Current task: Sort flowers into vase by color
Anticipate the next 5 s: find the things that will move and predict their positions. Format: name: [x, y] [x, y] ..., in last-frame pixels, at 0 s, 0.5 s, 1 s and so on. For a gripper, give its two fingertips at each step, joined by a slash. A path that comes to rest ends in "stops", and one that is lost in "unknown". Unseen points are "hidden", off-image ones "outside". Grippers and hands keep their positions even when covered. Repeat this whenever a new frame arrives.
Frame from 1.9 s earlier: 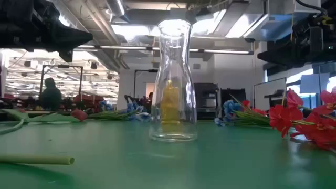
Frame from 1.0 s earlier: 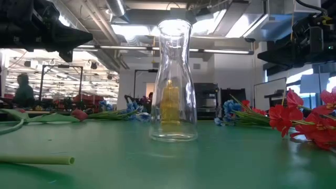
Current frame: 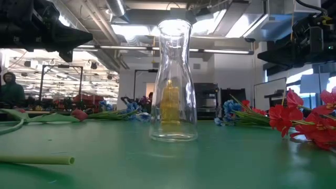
robot's right gripper: [257, 60]/[257, 60] [257, 60]/[257, 60] [257, 60]/[257, 60] [257, 60]/[257, 60] [257, 60]/[257, 60] [257, 60]/[257, 60] [256, 56]/[256, 56] [258, 35]/[258, 35] [250, 44]/[250, 44] [262, 88]/[262, 89] [262, 118]/[266, 118]

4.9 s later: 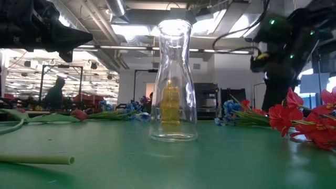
blue flower bunch: [243, 115] [240, 115] [234, 111] [229, 91] [240, 68] [209, 8] [181, 3] [167, 7] [166, 11] [167, 30] [165, 43]
robot's right gripper: [261, 112]/[264, 113] [257, 125]/[261, 126] [259, 125]/[259, 125] [246, 82]/[246, 82] [250, 71]/[251, 71] outside [175, 5]/[175, 5] [166, 19]/[166, 19] [165, 25]/[165, 25] [163, 33]/[164, 38] [172, 39]/[174, 48]

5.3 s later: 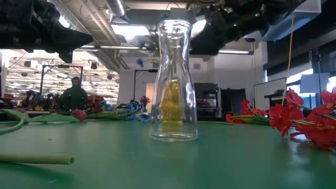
blue flower bunch: [161, 45] [154, 43] stops
white tulip: [202, 122] [202, 122] [202, 122] [202, 122] [202, 122] [203, 122] [197, 87] [190, 51] [191, 21] [178, 12] [161, 18]
robot's right gripper: [188, 49]/[190, 55] [210, 78]/[213, 81] [196, 102]/[201, 103] [195, 117]/[201, 117] [196, 121]/[202, 121] [201, 123]/[202, 123] [213, 110]/[213, 110] [201, 71]/[201, 71] [198, 30]/[198, 30] [178, 29]/[178, 29] [166, 43]/[166, 43]

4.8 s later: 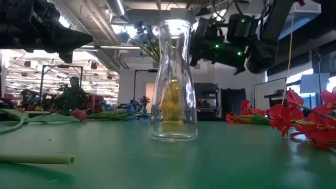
blue flower bunch: [150, 44] [154, 42] [156, 38] [154, 38] [153, 39] [152, 40] [155, 37] stops
white tulip: [161, 15] [161, 22] [159, 23] [151, 24] [151, 34] [151, 44] [162, 43] [171, 42] [175, 42] stops
robot's right gripper: [167, 40]/[167, 40] [165, 48]/[165, 48] [164, 52]/[164, 52] [162, 60]/[162, 60] [161, 65]/[161, 66] [161, 66]/[161, 68] [164, 67]/[164, 72] [175, 60]/[174, 65] [188, 48]/[188, 52] [175, 31]/[176, 38] [167, 30]/[168, 37]

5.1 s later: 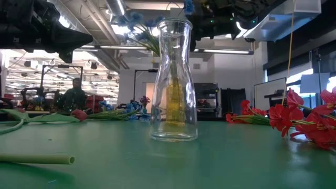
white tulip: [177, 42] [177, 42] [177, 40] [177, 40] [180, 35] [181, 35] [183, 36] stops
robot's left gripper: [92, 39]/[92, 39] [92, 39]/[92, 39] [92, 39]/[92, 39] [92, 39]/[92, 39] [92, 39]/[92, 39] [92, 39]/[92, 39] [93, 37]/[93, 37] [92, 24]/[92, 24] [107, 40]/[107, 40] [112, 62]/[112, 62] [98, 94]/[103, 93]
robot's right gripper: [167, 29]/[167, 36] [168, 32]/[168, 33] [175, 32]/[175, 32] [181, 43]/[180, 45] [202, 33]/[200, 42] [230, 45]/[230, 53] [243, 67]/[244, 74] [257, 92]/[264, 92] [259, 99]/[269, 98] [258, 104]/[268, 103] [258, 103]/[266, 103]

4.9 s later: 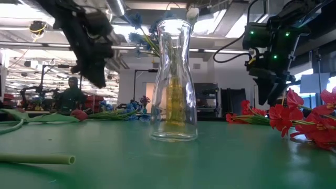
blue flower bunch: [122, 113] [122, 113] [120, 111] [119, 102] [119, 31] hidden hidden [122, 4] [129, 4] [147, 6] [155, 13]
robot's left gripper: [100, 88]/[104, 87] [87, 112]/[92, 113] [83, 120]/[88, 121] [101, 103]/[101, 103] [124, 38]/[124, 38] outside outside outside [131, 5]/[131, 5] [155, 12]/[155, 12] [164, 28]/[165, 28]
robot's right gripper: [258, 104]/[267, 103] [252, 101]/[259, 101] [249, 100]/[256, 100] [249, 100]/[256, 100] [242, 97]/[247, 99] [222, 75]/[223, 83] [213, 58]/[210, 67] [206, 80]/[205, 85] [187, 80]/[188, 87] [184, 90]/[187, 94] [183, 89]/[186, 93]

